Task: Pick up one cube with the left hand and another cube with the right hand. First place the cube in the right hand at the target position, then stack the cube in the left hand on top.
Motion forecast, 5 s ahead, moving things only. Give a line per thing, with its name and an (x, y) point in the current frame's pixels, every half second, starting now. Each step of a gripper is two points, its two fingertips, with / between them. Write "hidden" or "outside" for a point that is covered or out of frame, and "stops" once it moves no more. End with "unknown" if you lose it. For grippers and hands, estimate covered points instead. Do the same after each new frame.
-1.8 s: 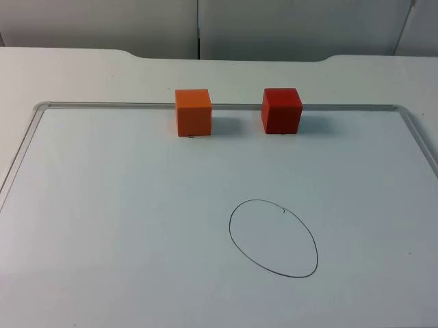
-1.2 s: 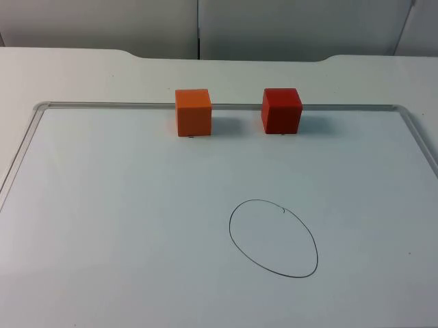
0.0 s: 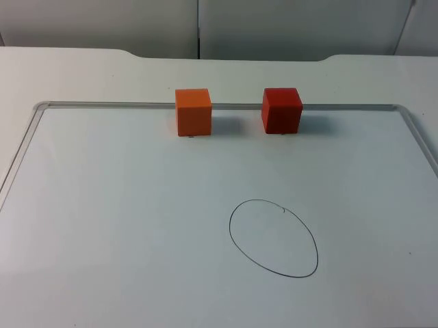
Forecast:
red cube: (281, 111) (281, 111) (281, 111) (281, 111) (285, 112) (285, 103) hidden hidden hidden hidden hidden
right gripper: outside (287, 63)/(368, 76) (272, 82)/(346, 94) (256, 101)/(325, 112) (263, 123)/(308, 130) (268, 120)/(306, 124) outside outside outside outside outside

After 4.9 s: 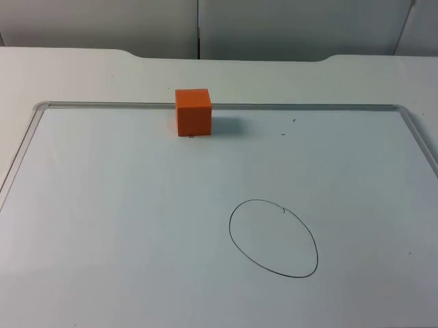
orange cube: (193, 112) (193, 112) (193, 112) (193, 112) (193, 112) (194, 112) (197, 112) (194, 59) hidden hidden hidden
left gripper: outside outside outside (150, 60)/(221, 60) (159, 109)/(229, 106) (167, 124)/(232, 120) (176, 128)/(219, 127) (174, 76)/(217, 76) outside outside outside

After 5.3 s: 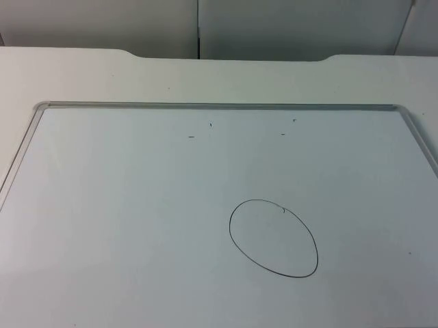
red cube: hidden hidden (289, 115) (289, 180) (277, 213) (287, 204) (281, 212) (278, 218) (277, 220) (276, 224) (275, 224)
right gripper: outside outside (294, 161)/(319, 135) (293, 225)/(316, 201) (275, 254)/(300, 231) (281, 241)/(307, 219) (274, 247)/(301, 226) (270, 252)/(298, 231) (268, 254)/(297, 233) (267, 258)/(298, 236) (260, 248)/(305, 224)

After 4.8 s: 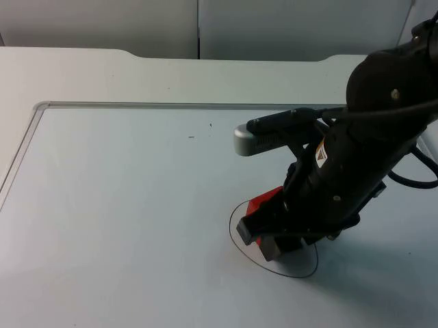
orange cube: hidden hidden (10, 33) (89, 61) (194, 125) (243, 156) (268, 176) (281, 187) (279, 190) (277, 195) (278, 196)
left gripper: outside outside (0, 58)/(21, 79) (75, 81)/(106, 101) (179, 140)/(212, 162) (228, 168)/(257, 192) (251, 186)/(277, 212) (263, 197)/(288, 223) (261, 198)/(285, 225) (256, 201)/(282, 232) (251, 200)/(281, 237)
right gripper: (266, 258)/(300, 234) (252, 233)/(313, 208) outside outside outside outside outside outside outside outside outside

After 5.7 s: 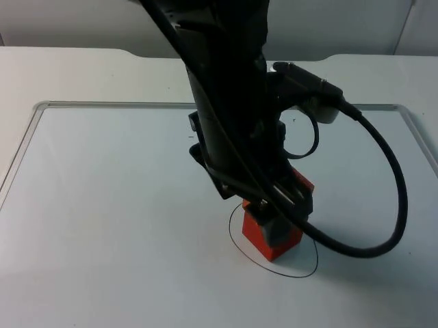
left gripper: (245, 198)/(281, 243) (195, 137)/(229, 178) outside outside outside outside outside outside outside outside outside

